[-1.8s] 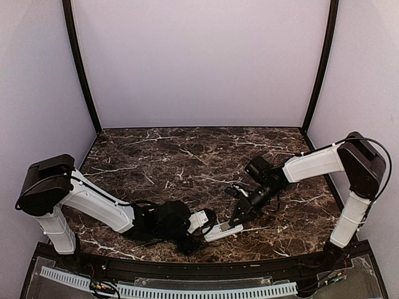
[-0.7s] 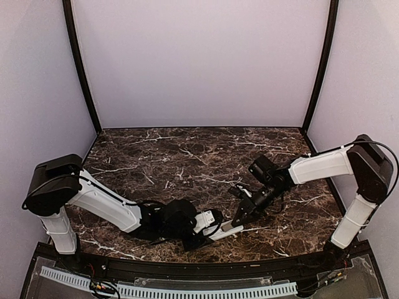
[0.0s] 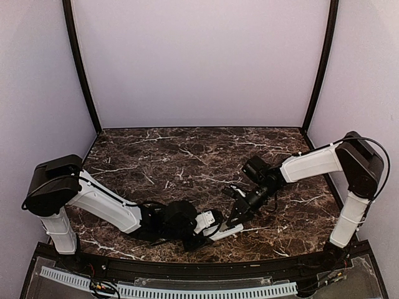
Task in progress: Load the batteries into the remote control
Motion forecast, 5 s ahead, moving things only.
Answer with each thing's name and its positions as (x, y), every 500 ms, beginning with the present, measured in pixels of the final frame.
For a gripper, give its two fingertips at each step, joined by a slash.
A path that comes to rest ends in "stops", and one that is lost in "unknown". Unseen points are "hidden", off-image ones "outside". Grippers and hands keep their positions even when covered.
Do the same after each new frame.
robot's left gripper: (207, 231)/(212, 243) (207, 231)/(212, 243) (207, 231)/(212, 243) (207, 231)/(212, 243) (207, 231)/(212, 243) (210, 228)/(216, 243) (222, 224)/(226, 236) (224, 224)/(227, 233) (226, 225)/(228, 232) stops

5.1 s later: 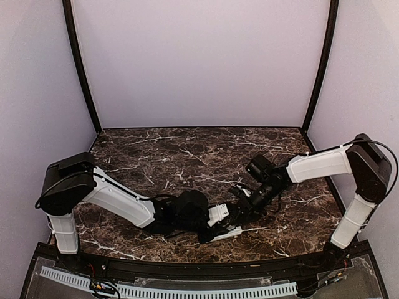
robot's left gripper: (225, 227)/(227, 233) (225, 227)/(227, 233) (225, 227)/(227, 233) (225, 227)/(227, 233) (224, 227)/(226, 232) (221, 226)/(223, 234) (220, 225)/(223, 235) (219, 224)/(224, 235) (220, 225)/(224, 236) (217, 226)/(221, 237) (206, 217)/(211, 232)
robot's right gripper: (232, 223)/(235, 224) (235, 223)/(236, 223) (235, 225)/(235, 225) (235, 226)/(235, 226) (234, 227)/(234, 227) (233, 225)/(233, 225) (233, 226)/(233, 226) (232, 227)/(232, 227) (231, 226)/(232, 227) (232, 220)/(234, 220) (227, 221)/(227, 221)

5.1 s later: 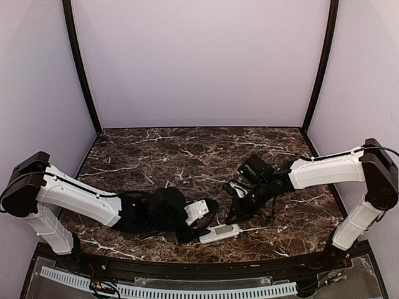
white remote control: (219, 233) (219, 233) (219, 233) (220, 234) (220, 236) (218, 237) (210, 209) (200, 168) (197, 161) (198, 161) (192, 172)
gray battery cover: (224, 230) (224, 230) (224, 230) (225, 231) (227, 235) (225, 235) (218, 216) hidden hidden hidden hidden
robot's left gripper: (203, 216)/(209, 230) (193, 210)/(200, 225) (159, 177)/(175, 188) (139, 171)/(157, 180) (141, 173)/(159, 183) (143, 174)/(160, 184) (150, 173)/(165, 186) (187, 167)/(191, 194) (197, 157)/(199, 175) (199, 157)/(201, 170) (190, 164)/(198, 173)
robot's right gripper: (227, 223)/(227, 223) (228, 224)/(228, 224) (193, 213)/(205, 199) (204, 250)/(206, 226) (208, 245)/(208, 233) (205, 243)/(206, 232) (196, 209)/(201, 197) (190, 158)/(194, 147) (189, 152)/(190, 141) (189, 152)/(190, 141) (197, 147)/(212, 132)

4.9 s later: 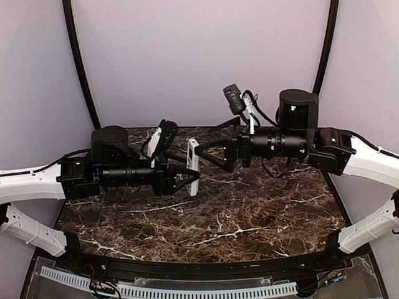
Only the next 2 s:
white remote control: (193, 167) (184, 215) (187, 223) stops
robot's left gripper: (191, 163)/(198, 173) (179, 211)/(189, 220) (184, 220)/(191, 229) (184, 212)/(200, 231) (116, 147)/(139, 144)
robot's right gripper: (196, 150)/(208, 133) (220, 151)/(245, 146) (219, 160)/(244, 154) (222, 160)/(247, 154) (282, 148)/(304, 152)

